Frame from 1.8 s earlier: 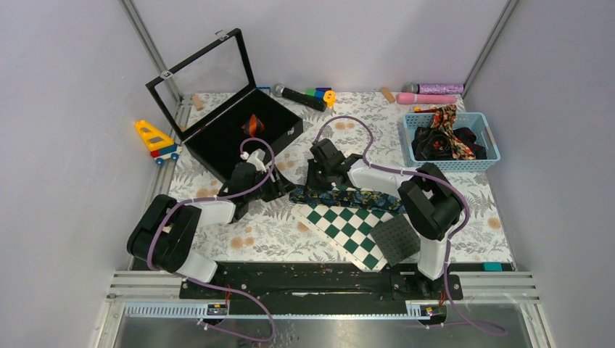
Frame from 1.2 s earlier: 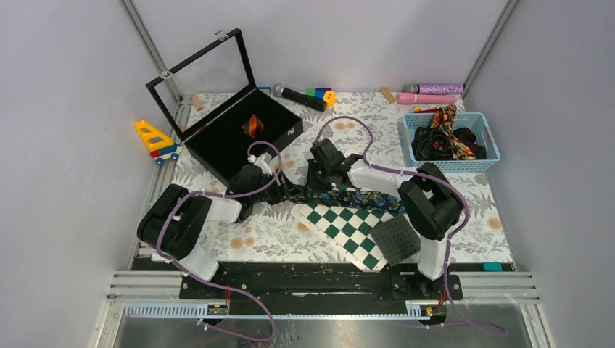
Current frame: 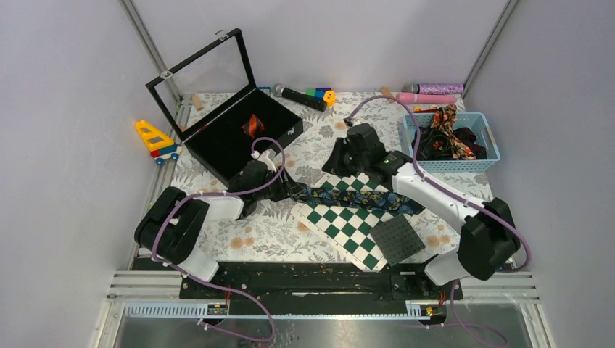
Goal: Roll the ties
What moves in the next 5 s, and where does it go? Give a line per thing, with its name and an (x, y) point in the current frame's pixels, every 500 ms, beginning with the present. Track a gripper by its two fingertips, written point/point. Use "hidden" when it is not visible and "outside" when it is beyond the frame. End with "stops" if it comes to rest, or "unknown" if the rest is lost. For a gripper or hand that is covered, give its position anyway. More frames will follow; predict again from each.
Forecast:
robot's left gripper: (294, 191)/(303, 189) (298, 185)/(308, 184) (295, 186)/(306, 186) (293, 186)/(303, 189) (291, 187)/(301, 190) (292, 186)/(301, 189) (288, 184)/(303, 189) (282, 185)/(299, 190) (279, 176)/(298, 179) (236, 156)/(258, 151) (229, 169)/(250, 162)
robot's right gripper: (323, 168)/(325, 169) (344, 170)/(346, 170) (354, 170)/(357, 170) (361, 169)/(363, 170) (363, 172)/(366, 172) (364, 171)/(368, 171) (364, 171)/(368, 171) (364, 171)/(368, 171) (350, 169)/(368, 169) (292, 181)/(309, 166) (277, 200)/(287, 181)

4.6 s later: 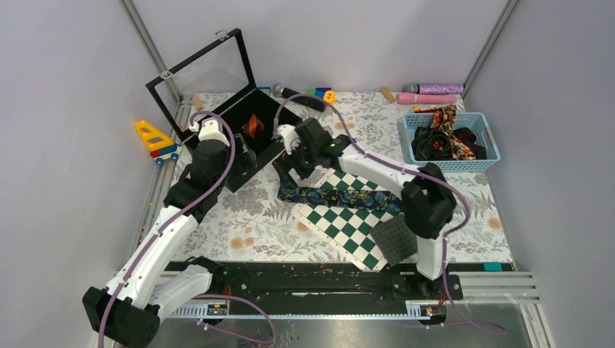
robot's left gripper: (232, 160)/(253, 153) (228, 169)/(250, 162) (231, 171)/(251, 164) (232, 173)/(252, 166) (232, 174)/(252, 167) (234, 175)/(253, 167) stops
robot's right gripper: (283, 186)/(297, 169) (279, 203)/(288, 184) (282, 203)/(291, 186) (286, 198)/(290, 190) (285, 201)/(294, 184) (290, 206)/(299, 186) (294, 203)/(300, 188) stops

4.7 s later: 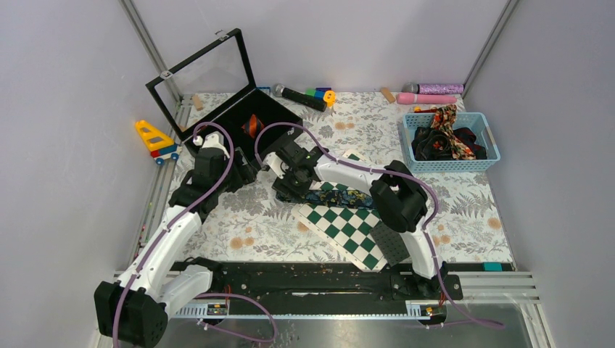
robot's left gripper: (237, 178)/(256, 170) (237, 178)/(256, 170) (237, 178)/(255, 170) (243, 178)/(260, 171) (249, 179)/(266, 172) (250, 181)/(267, 174) (251, 181)/(267, 174) (251, 182)/(267, 175) (253, 181)/(269, 174) (262, 182)/(276, 174) (269, 186)/(283, 178)
robot's right gripper: (294, 201)/(301, 187) (297, 201)/(301, 193) (295, 203)/(301, 192) (285, 194)/(297, 179) (287, 177)/(289, 177) (278, 184)/(280, 184) (277, 183)/(277, 183) (281, 187)/(282, 187) (284, 186)/(285, 187) (286, 171)/(289, 172) (296, 187)/(299, 187)

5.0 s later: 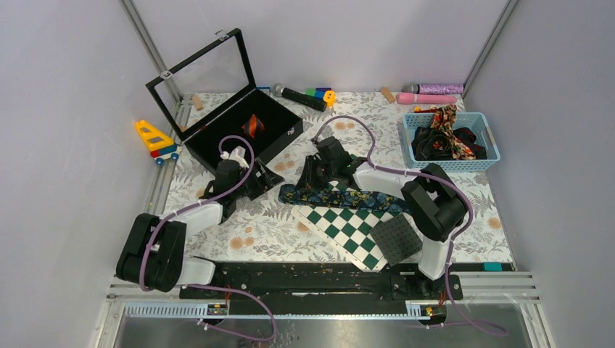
dark blue floral tie: (348, 199) (348, 199) (348, 199) (348, 199) (348, 199) (348, 199) (348, 199) (350, 200) (352, 200) (355, 200) (368, 200)
robot's left gripper: (270, 187)/(283, 178) (273, 191)/(286, 183) (274, 190)/(287, 182) (277, 193)/(289, 185) (282, 195)/(294, 188) (285, 194)/(294, 189) (288, 193)/(294, 190) (290, 191)/(297, 189) (292, 188)/(300, 188) (297, 189)/(304, 191) (302, 190)/(308, 193)
robot's right gripper: (297, 188)/(300, 188) (298, 192)/(300, 193) (295, 187)/(298, 187) (297, 192)/(299, 192) (297, 192)/(300, 192) (297, 192)/(300, 192) (298, 192)/(300, 192) (301, 176)/(308, 176) (333, 174)/(343, 175) (362, 165)/(375, 166) (378, 165)/(392, 166)

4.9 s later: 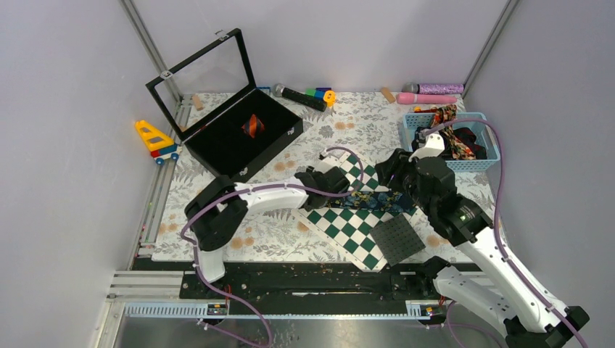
dark blue floral tie: (366, 200) (383, 201) (390, 202) (392, 202) (393, 202) (393, 201) (394, 201) (383, 201) (371, 200) (359, 200) (358, 200)
robot's left gripper: (302, 189)/(308, 192) (310, 192)/(315, 196) (310, 192)/(320, 202) (315, 190)/(327, 200) (317, 192)/(329, 203) (320, 194)/(331, 204) (321, 187)/(334, 197) (301, 173)/(319, 179) (271, 178)/(293, 175) (289, 182)/(307, 179) (294, 189)/(310, 186)
robot's right gripper: (377, 165)/(391, 166) (395, 162)/(410, 164) (397, 164)/(412, 166) (396, 164)/(412, 166) (394, 164)/(410, 166) (394, 164)/(410, 166) (405, 142)/(422, 144) (394, 142)/(411, 146) (333, 179)/(346, 181) (319, 187)/(327, 190) (321, 190)/(328, 192)

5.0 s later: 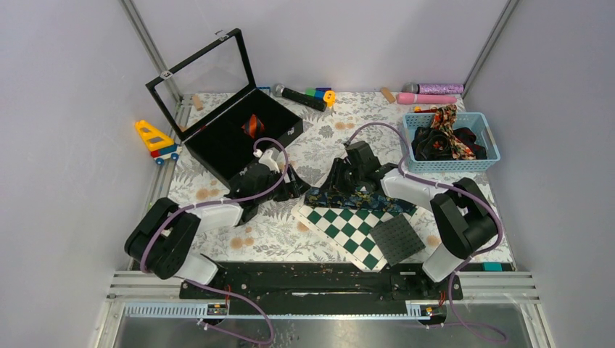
dark blue floral tie: (358, 200) (359, 200) (359, 200) (359, 200) (359, 200) (359, 200) (357, 201) (348, 200) (341, 199) stops
robot's left gripper: (294, 189)/(310, 186) (299, 191)/(313, 188) (301, 194)/(314, 191) (307, 196)/(320, 192) (312, 196)/(321, 194) (314, 196)/(320, 194) (308, 198)/(315, 197) (297, 196)/(305, 195) (289, 192)/(298, 192) stops
robot's right gripper: (321, 190)/(328, 192) (322, 193)/(327, 195) (323, 194)/(329, 196) (323, 194)/(329, 196) (323, 195)/(329, 196) (324, 194)/(331, 196) (332, 170)/(341, 171) (338, 182)/(348, 183) (348, 193)/(357, 194) (359, 205)/(370, 206) (357, 204)/(366, 205)

